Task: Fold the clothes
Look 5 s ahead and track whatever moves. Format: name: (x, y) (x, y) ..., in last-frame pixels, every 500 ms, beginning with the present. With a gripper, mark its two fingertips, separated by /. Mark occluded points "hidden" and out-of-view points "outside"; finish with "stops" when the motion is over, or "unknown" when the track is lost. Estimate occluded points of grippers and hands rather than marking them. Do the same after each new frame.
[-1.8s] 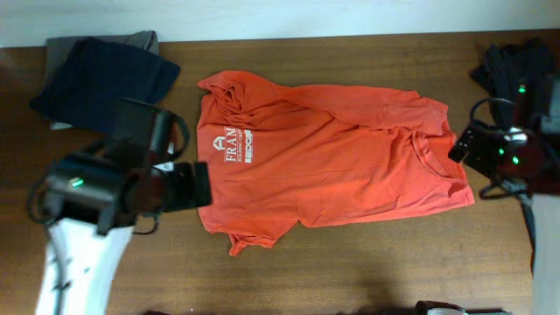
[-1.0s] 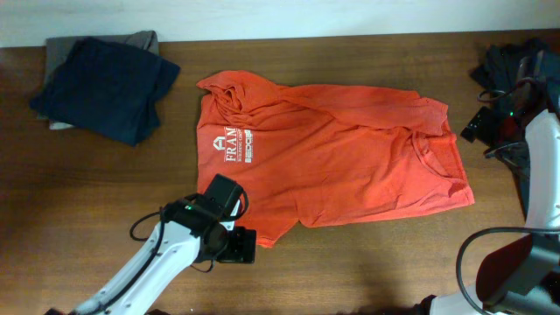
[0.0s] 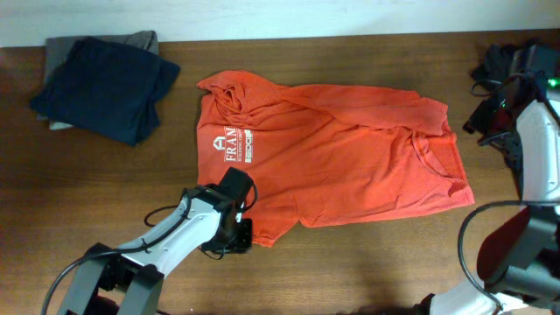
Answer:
red T-shirt with white logo: (322, 157) (322, 157) (322, 157) (322, 157) (322, 157) (322, 157) (323, 158) (327, 160) (329, 171) stops
robot's left gripper: (232, 249)/(242, 248) (239, 248)/(239, 248) (239, 248)/(239, 248) (239, 248)/(239, 248) (239, 248)/(239, 248) (239, 248)/(239, 248) (223, 250)/(223, 250) (210, 249)/(210, 249) (192, 253)/(222, 254) (216, 252)/(242, 254) (239, 260)/(264, 261)
robot's right gripper: (473, 131)/(500, 148) (474, 133)/(499, 148) (449, 167)/(477, 183) (444, 185)/(466, 197) (448, 177)/(475, 191) (460, 183)/(461, 184) (474, 191)/(474, 191) (489, 199)/(489, 199) (488, 206)/(502, 220) (474, 198)/(496, 222) (465, 194)/(487, 219)

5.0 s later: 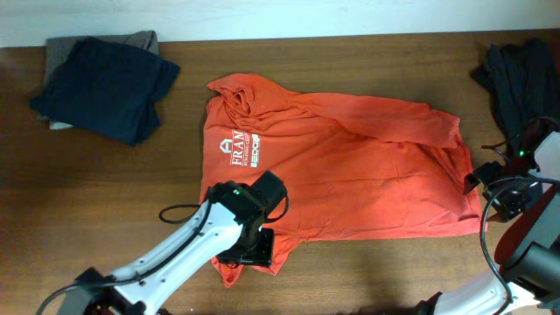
red T-shirt with white logo: (329, 171) (329, 171) (329, 171) (329, 171) (329, 171) (324, 179) stops
robot's left gripper: (239, 260)/(264, 261) (245, 272)/(268, 262) (250, 263)/(270, 250) (247, 266)/(265, 253) (254, 264)/(259, 261) (252, 280)/(252, 280) (233, 296)/(269, 275) (223, 273)/(264, 256) (210, 245)/(251, 231) stops
robot's right gripper: (465, 194)/(487, 219) (465, 189)/(486, 214) (465, 189)/(486, 214) (465, 189)/(486, 214) (465, 189)/(486, 214) (465, 189)/(486, 214) (464, 189)/(485, 214) (442, 143)/(467, 166) (416, 121)/(443, 143) (413, 138)/(431, 157) (414, 146)/(424, 161)

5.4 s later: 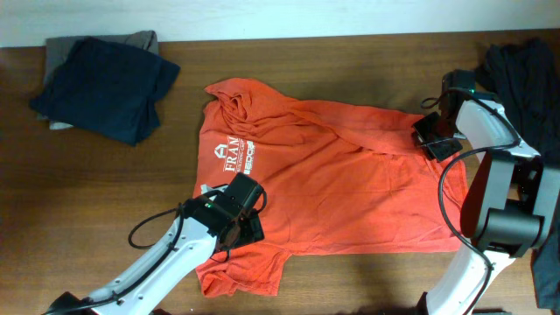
robot's left gripper: (209, 243)/(250, 230) (209, 243)/(250, 230) (208, 243)/(249, 229) (208, 242)/(249, 229) (222, 183)/(265, 177) (218, 102)/(254, 90) (245, 114)/(274, 101) (249, 110)/(271, 99) (260, 98)/(263, 97) (265, 73)/(265, 73) (260, 46)/(260, 46)
robot's right gripper: (417, 145)/(424, 154) (424, 138)/(424, 139) (447, 79)/(448, 79) (421, 78)/(442, 99) (457, 57)/(489, 86) (460, 85)/(498, 115) (459, 89)/(499, 117) stops

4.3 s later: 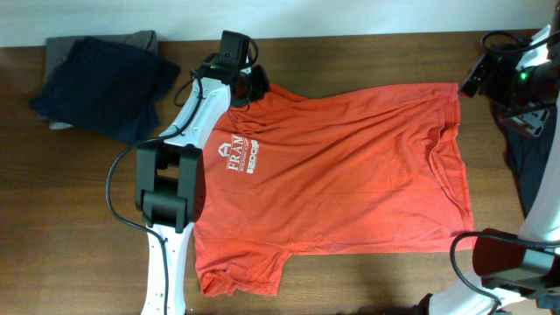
robot's left gripper: (263, 88)/(263, 88) (264, 52)/(264, 52) (260, 51)/(260, 51) (256, 69)/(282, 59) (188, 49)/(217, 38) (199, 77)/(227, 82) (207, 80)/(231, 88) (206, 76)/(226, 83) (208, 83)/(228, 89) (212, 73)/(229, 78) (222, 64)/(222, 64)
robot's right gripper: (458, 90)/(499, 116) (458, 90)/(499, 116) (458, 90)/(499, 116) (458, 90)/(499, 116) (458, 90)/(499, 116) (431, 91)/(475, 111) stops

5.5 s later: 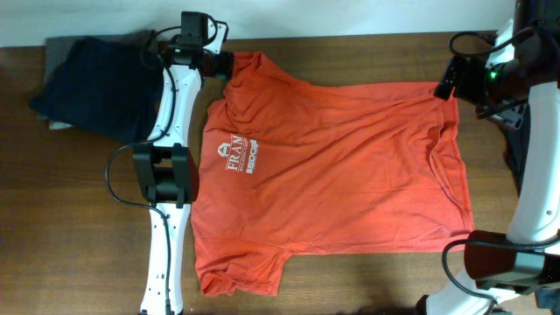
red T-shirt with white logo: (324, 173) (324, 173) (322, 172) (320, 170) (318, 169) (312, 167) stops
robot's left gripper: (210, 61)/(234, 65) (214, 67)/(235, 71) (223, 74)/(235, 76) (229, 71)/(229, 71) (198, 60)/(198, 60) (170, 62)/(206, 60) (168, 75)/(197, 72) (195, 117)/(195, 117) (199, 118)/(199, 118) (201, 116)/(201, 116) (179, 121)/(179, 121)
robot's right gripper: (434, 92)/(479, 111) (430, 100)/(474, 119) (428, 102)/(471, 121) (428, 102)/(471, 121) (428, 104)/(471, 123) (428, 105)/(471, 124) (443, 123)/(457, 129) (426, 164)/(426, 164) (414, 201)/(414, 201) (426, 210)/(426, 210) (432, 219)/(433, 219)

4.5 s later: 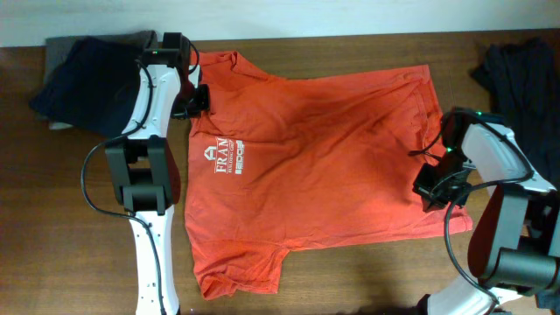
red T-shirt with white logo: (312, 167) (308, 166) (304, 165) (302, 164) (302, 164) (302, 164) (312, 165) (328, 165) stops
robot's left gripper: (201, 116)/(201, 116) (179, 121)/(179, 121) (171, 124)/(171, 124) (158, 106)/(163, 105) (199, 142)/(211, 140) (219, 177)/(229, 176) (219, 179)/(229, 179) (207, 176)/(217, 175) (198, 170)/(198, 170) (241, 155)/(243, 155) (251, 161)/(253, 161)
robot's right gripper: (426, 210)/(426, 210) (432, 219)/(433, 219) (449, 227)/(449, 227) (475, 218)/(475, 218) (437, 132)/(438, 132) (409, 144)/(409, 144) (422, 150)/(422, 150) (451, 156)/(451, 156) (462, 142)/(462, 142) (425, 85)/(444, 91) (428, 105)/(430, 106)

